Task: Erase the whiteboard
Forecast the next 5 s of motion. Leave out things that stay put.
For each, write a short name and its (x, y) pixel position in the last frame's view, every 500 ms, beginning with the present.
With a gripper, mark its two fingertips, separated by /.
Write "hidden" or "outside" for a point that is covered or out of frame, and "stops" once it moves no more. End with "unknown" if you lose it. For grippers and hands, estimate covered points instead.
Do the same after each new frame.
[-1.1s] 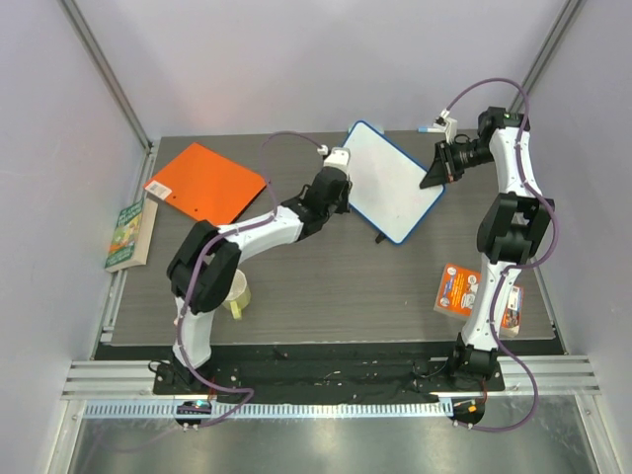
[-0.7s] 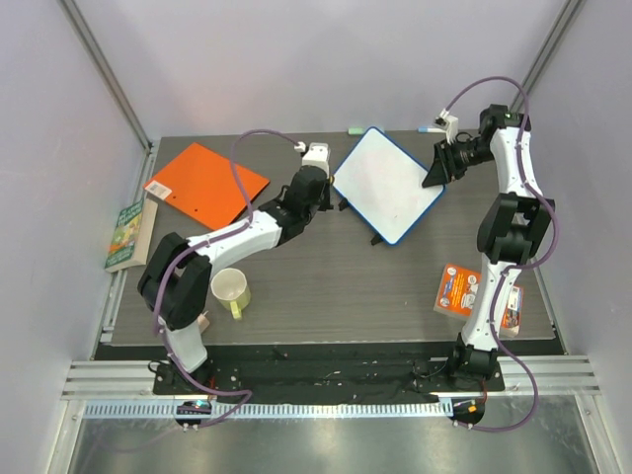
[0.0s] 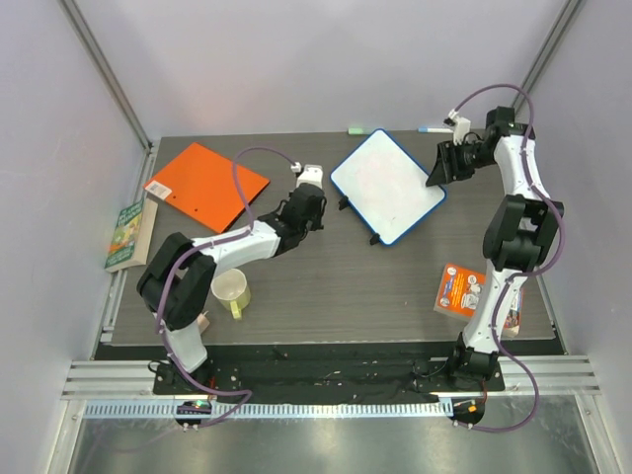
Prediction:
black and yellow eraser: hidden hidden hidden (292, 249) hidden (283, 252) (298, 234) (325, 223) (326, 214) (306, 245) (303, 253)
robot's left gripper: (311, 211)/(316, 212) (294, 224)/(326, 228) (296, 226)/(327, 233) (283, 246)/(314, 252) (274, 241)/(308, 245) (273, 245)/(306, 250) (298, 230)/(327, 224) (328, 222)/(343, 204) (334, 213)/(344, 192) (313, 215)/(327, 198) (272, 222)/(302, 211)
robot's right gripper: (428, 184)/(439, 181) (444, 166)/(467, 163) (446, 168)/(474, 164) (438, 177)/(467, 166) (406, 188)/(433, 175) (381, 223)/(406, 210) (351, 243)/(370, 225) (337, 225)/(337, 225) (329, 222)/(329, 222) (331, 223)/(331, 223) (341, 206)/(354, 196)

